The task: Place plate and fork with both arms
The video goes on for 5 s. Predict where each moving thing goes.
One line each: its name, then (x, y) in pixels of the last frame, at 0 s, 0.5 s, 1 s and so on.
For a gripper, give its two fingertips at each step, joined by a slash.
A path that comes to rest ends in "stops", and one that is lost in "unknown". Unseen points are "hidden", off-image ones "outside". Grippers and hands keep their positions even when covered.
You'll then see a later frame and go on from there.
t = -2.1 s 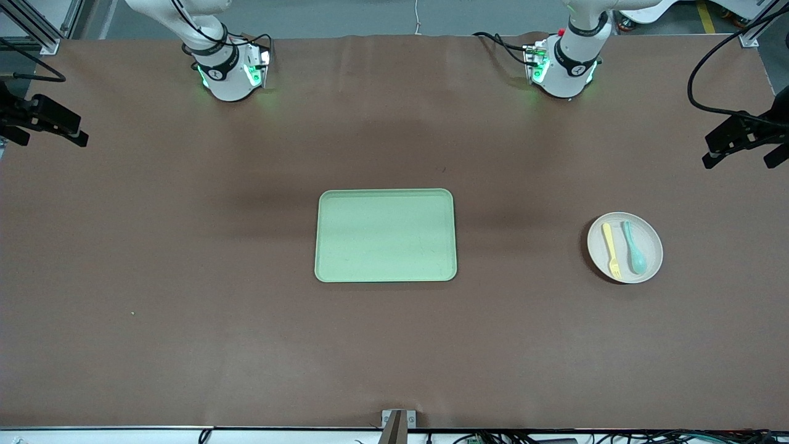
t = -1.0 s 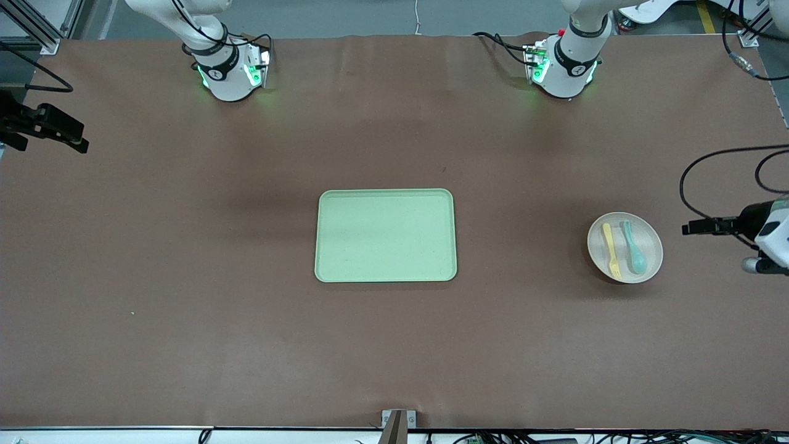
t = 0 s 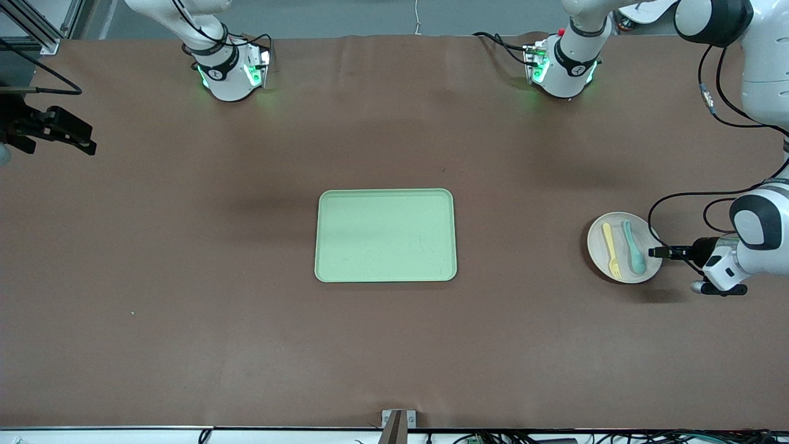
round beige plate: (625, 248) (625, 248) (624, 251) (621, 255) (601, 262) (552, 261) (494, 254) (444, 248) (426, 245) (412, 242) (406, 241)
yellow fork: (611, 250) (611, 251) (611, 254) (608, 259) (588, 265) (539, 264) (482, 256) (432, 252) (416, 249) (403, 246) (397, 244)
teal spoon: (634, 249) (634, 249) (634, 252) (630, 255) (611, 263) (564, 263) (506, 255) (456, 250) (438, 246) (425, 242) (418, 241)
robot's left gripper: (650, 254)/(668, 254) (653, 252)/(660, 252) (655, 253)/(657, 253) (655, 258)/(656, 258) (638, 269)/(639, 269) (587, 270)/(588, 270) (527, 258)/(528, 258) (478, 253)/(479, 253) (452, 246)/(453, 246) (441, 243)/(442, 243) (438, 241)/(440, 242)
robot's right gripper: (36, 149)/(92, 150) (37, 149)/(93, 150) (38, 150)/(93, 151) (38, 150)/(94, 151) (39, 150)/(95, 151) (47, 157)/(102, 158) (65, 164)/(118, 163) (83, 171)/(134, 168) (166, 194)/(212, 187) (252, 211)/(293, 205) (303, 228)/(342, 222)

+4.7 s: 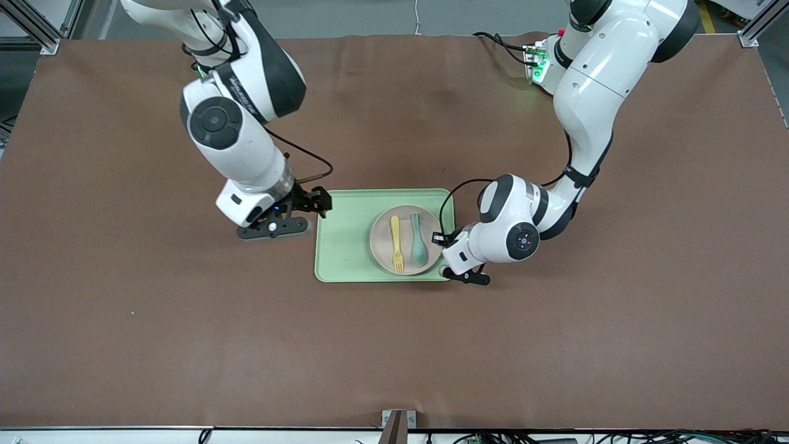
yellow fork: (397, 244) (397, 244) (397, 244) (397, 244) (397, 244) (397, 244) (396, 244) (388, 243) (370, 241) (341, 246) (345, 246)
robot's left gripper: (439, 241)/(440, 242) (434, 241)/(446, 244) (454, 253)/(475, 256) (539, 270)/(571, 269) (623, 243)/(663, 238) (649, 183)/(697, 178) (657, 160)/(707, 160) (662, 169)/(714, 170) (672, 166)/(725, 167) stops
robot's right gripper: (281, 219)/(321, 214) (324, 230)/(361, 224) (357, 233)/(391, 226) (372, 236)/(402, 229) (377, 243)/(403, 237) (380, 245)/(403, 240) (384, 244)/(400, 241) (389, 244)/(392, 243) (375, 232)/(378, 232) (338, 244)/(341, 244) (345, 248)/(348, 248)

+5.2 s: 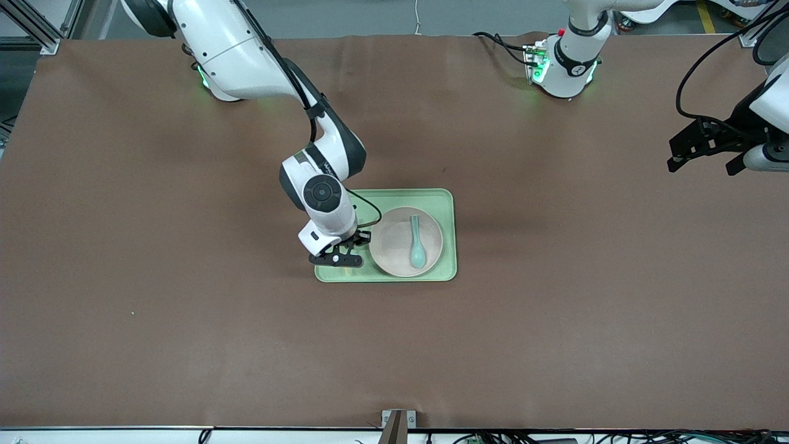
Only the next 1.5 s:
robot's right gripper: (347, 245)/(351, 246) (337, 243)/(361, 244) (290, 250)/(323, 253) (184, 226)/(225, 231)

